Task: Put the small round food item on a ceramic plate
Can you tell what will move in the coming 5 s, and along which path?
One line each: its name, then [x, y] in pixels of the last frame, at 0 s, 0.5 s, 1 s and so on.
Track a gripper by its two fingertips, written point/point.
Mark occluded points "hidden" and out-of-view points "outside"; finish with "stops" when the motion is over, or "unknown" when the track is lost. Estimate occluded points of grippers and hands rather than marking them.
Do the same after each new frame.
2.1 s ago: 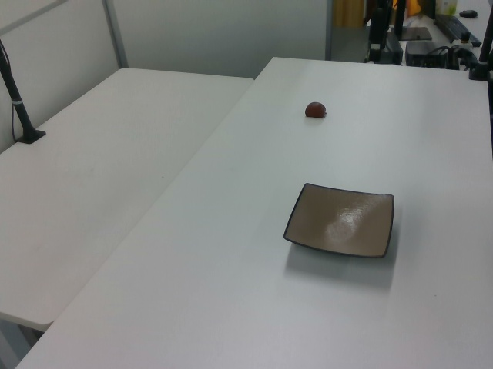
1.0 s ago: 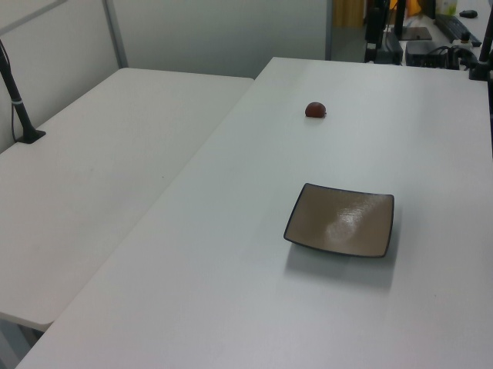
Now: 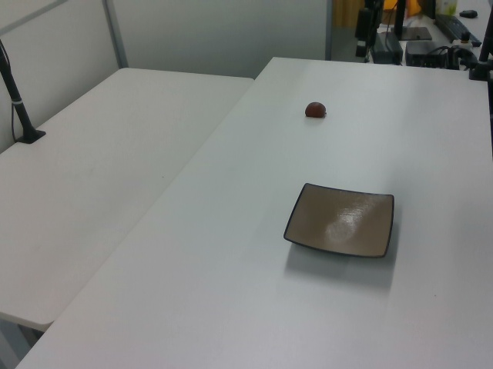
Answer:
small round reddish-brown food item: [316, 110] [316, 110] [316, 110] [316, 110] [316, 110] [316, 110] [316, 110] [316, 110] [316, 110] [317, 107] [318, 95]
gripper: [369, 46]/[361, 57] [360, 30]/[349, 40] [345, 31]/[332, 41] [341, 46]/[330, 57] [330, 67]/[321, 79] [323, 78]/[315, 91] [322, 92]/[314, 106] [319, 102]/[311, 115] [318, 106]/[312, 117] [316, 112]/[314, 115] [317, 101]/[315, 104]

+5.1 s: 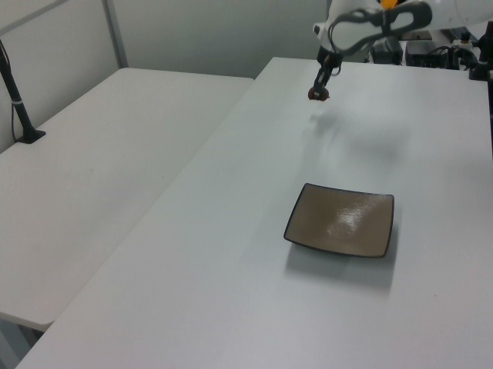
small round reddish-brown food item: [318, 94] [334, 65] [357, 56] [359, 85] [346, 132] [347, 182] [342, 213] [344, 219] [346, 224] stops
gripper: [318, 98]/[316, 101] [331, 70]/[330, 71] [356, 63]/[356, 64] [359, 92]/[359, 93] [345, 140]/[344, 142] [346, 189]/[346, 191] [342, 218]/[341, 221] [342, 222]/[341, 227] [345, 212]/[339, 231] [339, 204]/[332, 225] [335, 145]/[324, 163]

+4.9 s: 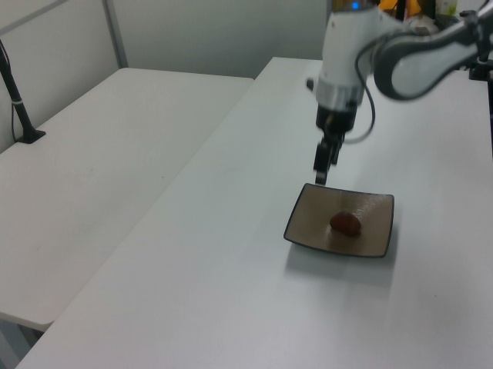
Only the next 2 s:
gripper: [332, 167]/[322, 186] [361, 83]/[348, 98] [390, 46]/[379, 60] [371, 59]/[365, 73] [367, 61]/[361, 75]

